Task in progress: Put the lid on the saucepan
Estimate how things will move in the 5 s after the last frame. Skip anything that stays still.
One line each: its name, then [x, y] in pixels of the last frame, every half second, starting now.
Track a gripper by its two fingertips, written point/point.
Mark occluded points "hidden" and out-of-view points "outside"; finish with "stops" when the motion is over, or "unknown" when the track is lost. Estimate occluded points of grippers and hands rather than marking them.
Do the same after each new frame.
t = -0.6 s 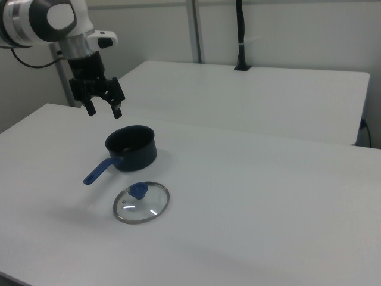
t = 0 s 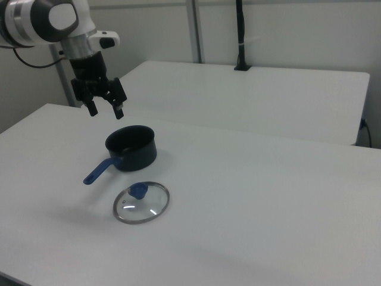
glass lid with blue knob: [141, 202] [141, 202] [141, 202] [142, 202] [144, 198] [153, 174] [147, 144] [133, 131] [126, 133] [126, 136] [126, 139]
black robot gripper: [94, 115]/[120, 117] [107, 142]/[135, 143] [119, 170]/[151, 169] [125, 185]/[152, 185] [130, 193]/[152, 192] [139, 171]/[159, 168] [134, 142]/[152, 139] [120, 127]/[137, 126] [112, 126]/[131, 125] [111, 124]/[133, 124] [110, 122]/[135, 123]

